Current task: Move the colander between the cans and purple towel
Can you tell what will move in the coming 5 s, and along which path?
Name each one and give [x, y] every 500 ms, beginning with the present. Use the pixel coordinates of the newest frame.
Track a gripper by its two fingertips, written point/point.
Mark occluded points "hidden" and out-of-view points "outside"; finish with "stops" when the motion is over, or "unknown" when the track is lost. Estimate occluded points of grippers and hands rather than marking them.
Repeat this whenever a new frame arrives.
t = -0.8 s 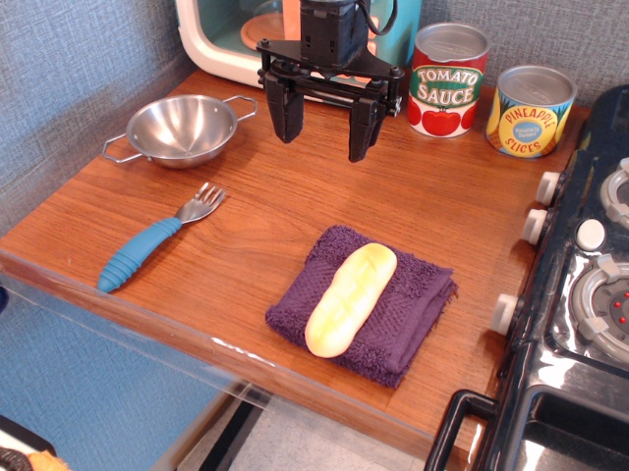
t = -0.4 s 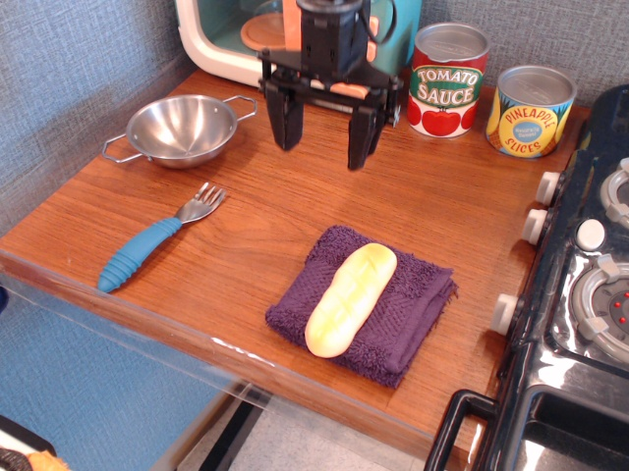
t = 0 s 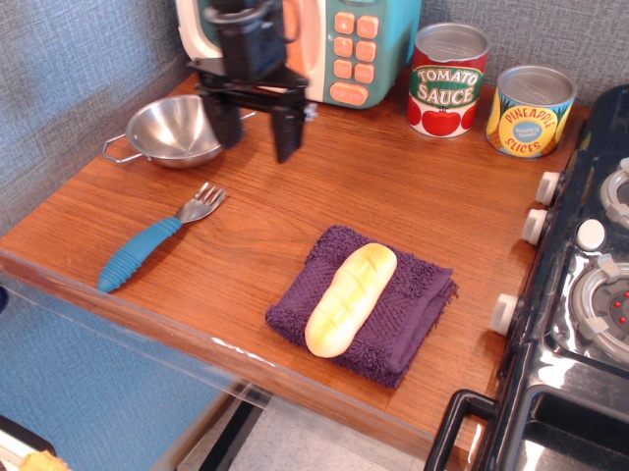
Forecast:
steel colander: [181, 132] [181, 132] [181, 132] [178, 125] [209, 127] [290, 139] [371, 151] [387, 162] [384, 164] [395, 168] [397, 169]
black robot gripper: [230, 147]/[283, 162] [204, 137]/[251, 156] [198, 147]/[244, 167] [201, 139]/[229, 155] [238, 138]/[255, 152] [324, 149]/[341, 162] [410, 160]/[427, 172] [427, 170]/[443, 180] [424, 174]/[439, 184] [420, 155]/[479, 173] [319, 92]/[391, 109]

